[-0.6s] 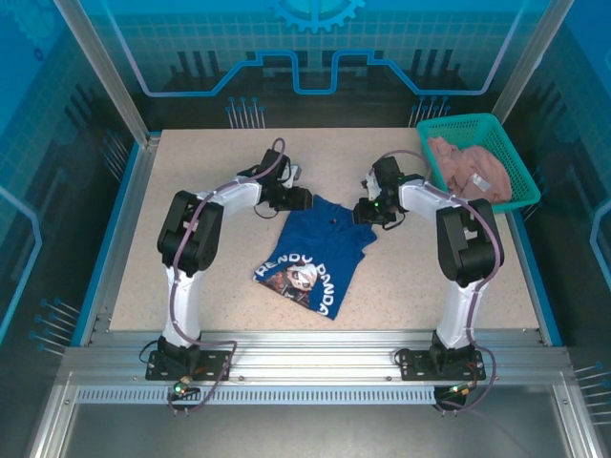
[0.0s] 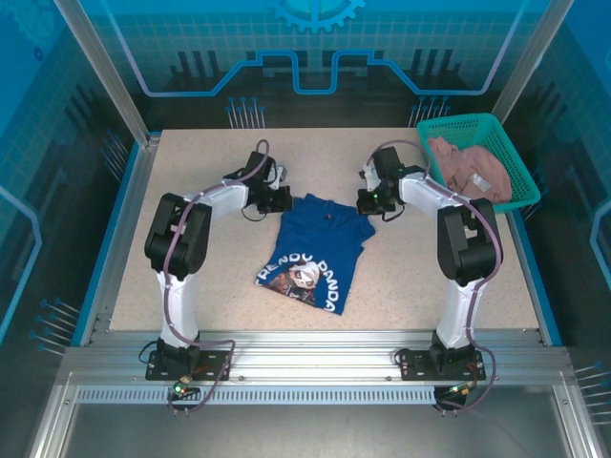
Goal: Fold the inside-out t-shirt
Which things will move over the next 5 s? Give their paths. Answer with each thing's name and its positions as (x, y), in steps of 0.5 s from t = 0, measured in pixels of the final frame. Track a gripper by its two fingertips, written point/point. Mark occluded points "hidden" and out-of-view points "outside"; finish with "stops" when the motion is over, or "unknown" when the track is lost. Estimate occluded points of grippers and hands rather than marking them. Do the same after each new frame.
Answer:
blue panda t-shirt: (316, 251) (317, 245) (318, 238) (319, 235) (319, 234) (319, 231) (317, 193) (315, 162) (316, 197) (321, 209) (326, 216)
robot's left gripper: (289, 207)/(290, 206) (284, 194)/(286, 193) (275, 200)/(290, 195) (273, 202)/(293, 195) (280, 201)/(292, 196) (296, 196)/(296, 196) (285, 168)/(285, 167) (273, 109)/(273, 108) (289, 230)/(290, 230) (292, 218)/(292, 218) (293, 193)/(294, 193)
robot's right gripper: (361, 211)/(361, 211) (355, 191)/(355, 191) (347, 189)/(359, 188) (345, 199)/(365, 199) (342, 197)/(353, 198) (339, 195)/(340, 196) (342, 164)/(342, 164) (342, 104)/(343, 104) (339, 228)/(340, 228) (348, 218)/(349, 218) (352, 199)/(353, 199)

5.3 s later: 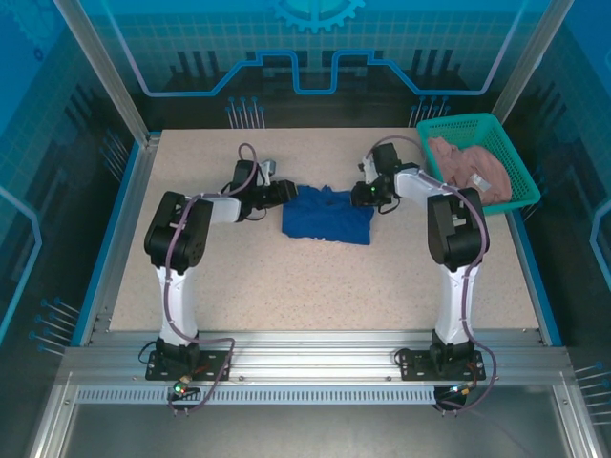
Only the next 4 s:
blue panda t-shirt: (327, 215) (327, 215) (329, 215) (284, 198) (228, 174) (205, 165) stops
robot's left gripper: (286, 194)/(295, 191) (277, 209)/(296, 199) (300, 212)/(308, 208) (267, 197)/(268, 197) (190, 152)/(191, 152) (162, 160)/(188, 157) (194, 209)/(226, 202) (191, 208)/(224, 203) (197, 221)/(228, 218)
robot's right gripper: (354, 202)/(363, 201) (364, 198)/(381, 198) (362, 210)/(379, 210) (361, 208)/(378, 209) (364, 202)/(381, 202) (372, 210)/(394, 209) (404, 222)/(439, 219) (405, 215)/(440, 214) (397, 217)/(429, 214)

